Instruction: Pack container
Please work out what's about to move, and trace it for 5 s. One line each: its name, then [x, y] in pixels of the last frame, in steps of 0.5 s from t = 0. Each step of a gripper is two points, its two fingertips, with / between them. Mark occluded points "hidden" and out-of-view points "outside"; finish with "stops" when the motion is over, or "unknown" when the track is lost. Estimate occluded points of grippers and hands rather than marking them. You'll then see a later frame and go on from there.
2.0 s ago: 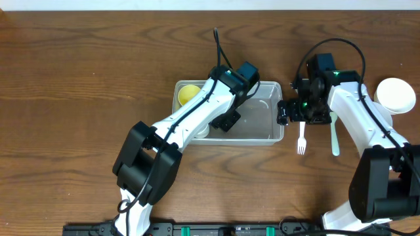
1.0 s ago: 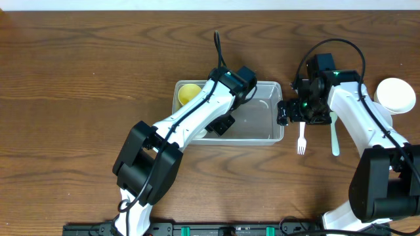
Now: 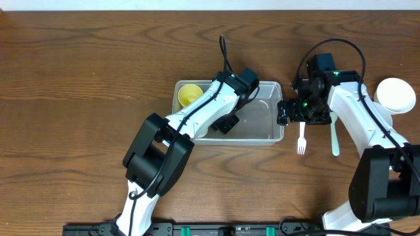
yellow bowl: hidden hidden hidden hidden hidden [341, 90] [341, 90] [340, 83] [339, 71] [324, 59] [297, 78]
robot's left gripper: [210, 125]/[210, 125] [202, 127]/[202, 128] [202, 128]/[203, 129] [214, 122]/[215, 123] [150, 82]/[168, 87] [92, 87]/[124, 77] [97, 87]/[130, 76] [100, 87]/[132, 77] stops
robot's right gripper: [278, 122]/[308, 122] [277, 122]/[307, 122] [278, 122]/[307, 122] [278, 122]/[307, 122] [289, 88]/[323, 86] [336, 62]/[376, 64] [319, 87]/[346, 87] [324, 94]/[330, 94] [326, 91]/[326, 91] [283, 57]/[283, 57] [248, 96]/[248, 96]

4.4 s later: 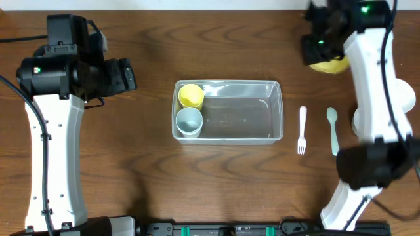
yellow bowl: [329, 56] [303, 74] [276, 93] [255, 107] stops
grey bowl: [372, 120] [372, 121] [373, 121] [373, 122] [373, 122] [373, 122] [373, 125] [373, 131] [369, 127] hidden [257, 102]
robot's right gripper: [302, 56]/[302, 56] [248, 88]/[248, 88] [247, 110]/[248, 110] [242, 110]/[253, 103] [329, 49]/[356, 53] [357, 101]/[381, 112] [349, 118]/[367, 127] [357, 123]/[357, 123] [351, 99]/[351, 99] [258, 81]/[258, 81] [244, 102]/[244, 102]

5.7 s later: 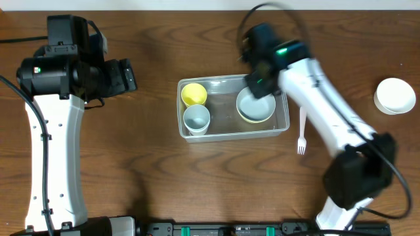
white bowl: [395, 96] [395, 96] [393, 98] [388, 99] [364, 97] [312, 97] [259, 98] [258, 99] [257, 101] stops
robot's right gripper: [256, 89]/[268, 84] [371, 62]/[400, 71] [367, 90]/[389, 100] [371, 100]/[372, 100] [352, 57]/[352, 57] [256, 78]/[257, 78] [243, 108]/[245, 107] [241, 103]/[254, 95] [329, 71]/[365, 72] [300, 117]/[327, 119] [289, 139]/[314, 140]

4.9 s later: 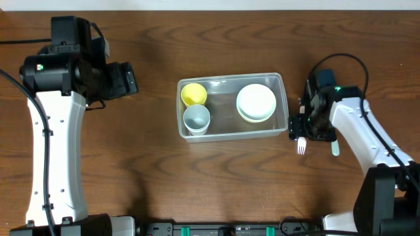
white plastic fork: [302, 130] [302, 130] [302, 130] [302, 130] [301, 130] [299, 130] [283, 115] [263, 95] [244, 92] [232, 114] [231, 121]
robot's right gripper: [290, 137]/[316, 138] [287, 143]/[311, 145] [287, 142]/[309, 144] [286, 143]/[308, 145] [291, 144]/[304, 145] [293, 144]/[302, 145] [295, 144]/[301, 145] [303, 92]/[311, 91] [255, 110]/[259, 103] [250, 128]/[252, 122] [249, 127]/[257, 111]

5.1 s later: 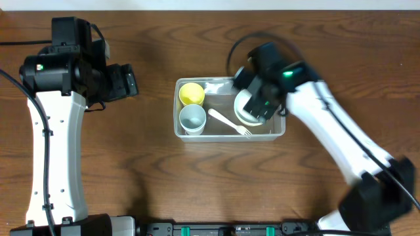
mint green spoon: hidden [333, 131] [333, 131] [333, 131] [328, 122] [322, 106] [316, 90] [274, 108] [233, 125] [233, 133] [233, 133]
robot's left gripper: [101, 96]/[134, 86] [101, 97]/[134, 86] [102, 98]/[134, 87] [102, 98]/[134, 88] [102, 99]/[135, 88] [102, 99]/[135, 88] [102, 99]/[135, 88] [102, 100]/[135, 89] [102, 100]/[135, 89] [102, 100]/[135, 89] [131, 70]/[168, 71]
robot's right gripper: [254, 110]/[270, 90] [329, 84]/[361, 83] [316, 113]/[341, 114] [318, 114]/[337, 115] [322, 114]/[333, 115] [324, 115]/[332, 116] [302, 69]/[311, 66] [220, 104]/[224, 96] [220, 116]/[225, 104] [219, 106]/[226, 95] [284, 52]/[317, 48]

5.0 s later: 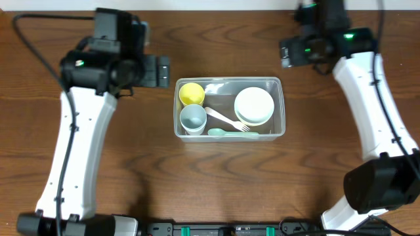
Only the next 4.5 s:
robot's left gripper: [131, 70]/[168, 71] [143, 72]/[177, 74] [136, 76]/[172, 78] [119, 115]/[158, 118] [111, 155]/[150, 158] stops
robot's right gripper: [284, 52]/[317, 48] [317, 44]/[352, 47] [321, 58]/[358, 63] [322, 109]/[360, 116] [326, 138]/[364, 147] [323, 147]/[360, 157] [320, 150]/[358, 157] [311, 126]/[350, 124] [301, 133]/[337, 129] [300, 133]/[337, 129]

